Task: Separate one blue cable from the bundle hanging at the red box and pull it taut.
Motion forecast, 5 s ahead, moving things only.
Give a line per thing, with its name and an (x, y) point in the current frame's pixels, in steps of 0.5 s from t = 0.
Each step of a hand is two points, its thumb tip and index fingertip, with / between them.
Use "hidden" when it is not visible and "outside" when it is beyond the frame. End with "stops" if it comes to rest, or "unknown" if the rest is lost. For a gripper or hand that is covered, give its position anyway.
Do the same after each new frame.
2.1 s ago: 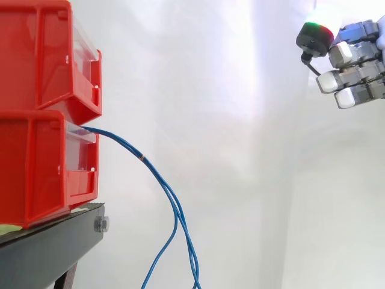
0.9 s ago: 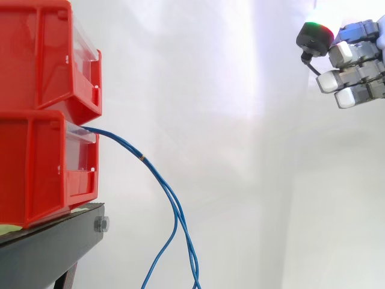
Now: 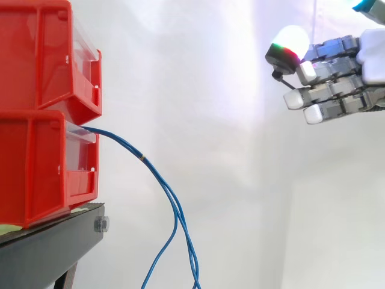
blue cable: (168, 194) (168, 194) (168, 194) (168, 194) (168, 194) (169, 194) (170, 195) (172, 196) (173, 198) (173, 197) (176, 193)
blue cable with yellow marker: (166, 185) (166, 185) (166, 185) (166, 185) (166, 185) (167, 185) (168, 185) (171, 184) (179, 183) stops
blue cable: (168, 186) (168, 186) (168, 186) (168, 186) (168, 186) (168, 186) (169, 186) (171, 186) (178, 184) stops
five-fingered robot hand: (340, 0)/(281, 37) (299, 26)/(246, 78) (279, 58)/(227, 110) (260, 86)/(208, 141) (232, 123)/(180, 179) (210, 144)/(156, 200) (201, 148)/(141, 207) (194, 146)/(127, 209) (190, 127)/(120, 190) (190, 128)/(122, 185) (192, 141)/(130, 194)

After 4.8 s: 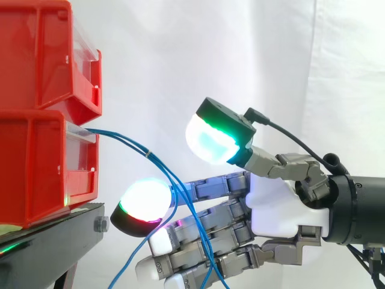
blue cable: (176, 193) (177, 192) (179, 192) (186, 187) (185, 181) (189, 178) (194, 177) (196, 176) (201, 175) (206, 174) (202, 175)
blue cable with yellow marker: (180, 184) (182, 183) (184, 183) (199, 182) (210, 167) (215, 165) (214, 165) (210, 163) (210, 166) (213, 174) (215, 175)
blue cable: (179, 184) (181, 184) (182, 183) (193, 178) (207, 166) (210, 163) (210, 162) (209, 162) (206, 165) stops
five-fingered robot hand: (191, 140)/(129, 194) (192, 142)/(131, 194) (193, 144)/(134, 193) (195, 138)/(142, 178) (193, 125)/(149, 158) (193, 113)/(151, 154) (187, 131)/(158, 154) (185, 130)/(160, 154) (184, 136)/(160, 157) (185, 149)/(158, 160) (189, 151)/(155, 156)

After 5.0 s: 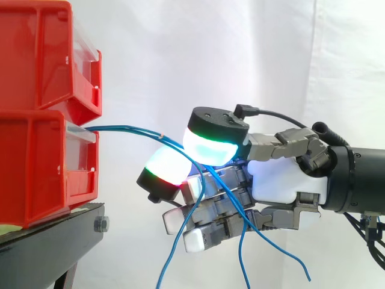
blue cable: (202, 175) (204, 173) (206, 169) (187, 182) (182, 186) (180, 186) (179, 186) (178, 186) (177, 186) stops
blue cable with yellow marker: (215, 175) (216, 174) (218, 170) (223, 161) (223, 162) (225, 164) (225, 164) (226, 161) (227, 154) (226, 153) (227, 161)
blue cable: (205, 165) (205, 164) (208, 160) (215, 155) (211, 151) (209, 148) (210, 148) (211, 147) (217, 145) (215, 144) (211, 143)
five-fingered robot hand: (189, 151)/(155, 156) (188, 119)/(155, 156) (185, 141)/(158, 150) (195, 121)/(164, 143) (186, 122)/(165, 141) (185, 123)/(163, 138) (184, 122)/(162, 138) (184, 118)/(162, 137) (190, 106)/(160, 134) (184, 98)/(159, 133) (181, 115)/(159, 134)

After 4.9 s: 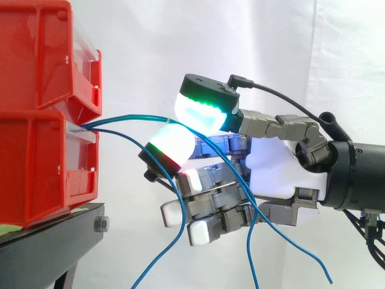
blue cable with yellow marker: (227, 161) (229, 161) (231, 161) (232, 161) (232, 161) (230, 160) (223, 156) (219, 153) (219, 154) (222, 157) (226, 160)
five-fingered robot hand: (180, 115)/(159, 134) (182, 114)/(159, 133) (184, 112)/(158, 133) (185, 110)/(158, 132) (185, 107)/(158, 132) (185, 106)/(159, 132) (183, 111)/(161, 130) (186, 111)/(163, 129) stops

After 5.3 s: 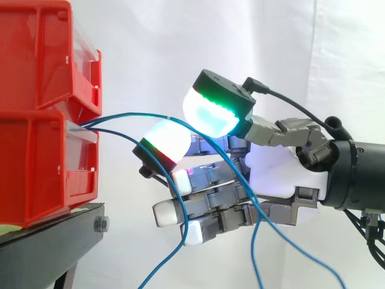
blue cable with yellow marker: (229, 161) (215, 153) (218, 155) (214, 157) (209, 158) (205, 160) (204, 159) (205, 158) (212, 160) (202, 159) (201, 158)
blue cable: (211, 143) (203, 141) (205, 143) (202, 145) (198, 148) (195, 150) (195, 150) (197, 149) (200, 149) (194, 150) (194, 149)
five-fingered robot hand: (188, 113)/(155, 129) (182, 113)/(155, 128) (181, 114)/(153, 129) (180, 118)/(151, 131) (178, 122)/(149, 133) (177, 126)/(147, 135) (180, 126)/(148, 134) (187, 127)/(150, 133) (181, 122)/(148, 134) (180, 127)/(148, 135) (181, 127)/(148, 135)

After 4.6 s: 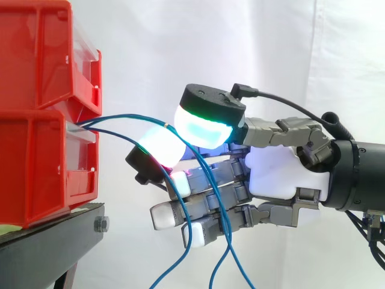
blue cable: (173, 185) (176, 186) (178, 186) (181, 186) (181, 185) (186, 182) (174, 189) (167, 191) (163, 191) (161, 191) (158, 191)
blue cable with yellow marker: (200, 158) (202, 158) (204, 157) (207, 157) (215, 159) (210, 155) (192, 166) (191, 169) (195, 167) (196, 165) (196, 164)
blue cable: (193, 150) (195, 149) (196, 148) (198, 147) (204, 148) (201, 147) (192, 167) (189, 169) (194, 167) (195, 164) (195, 164)
five-fingered robot hand: (180, 128)/(147, 135) (181, 126)/(148, 135) (182, 124)/(149, 134) (183, 121)/(150, 133) (186, 110)/(150, 133) (180, 117)/(153, 131) (183, 147)/(156, 157) (202, 181)/(165, 173) (201, 167)/(170, 170) (195, 155)/(167, 166) (203, 166)/(164, 162)

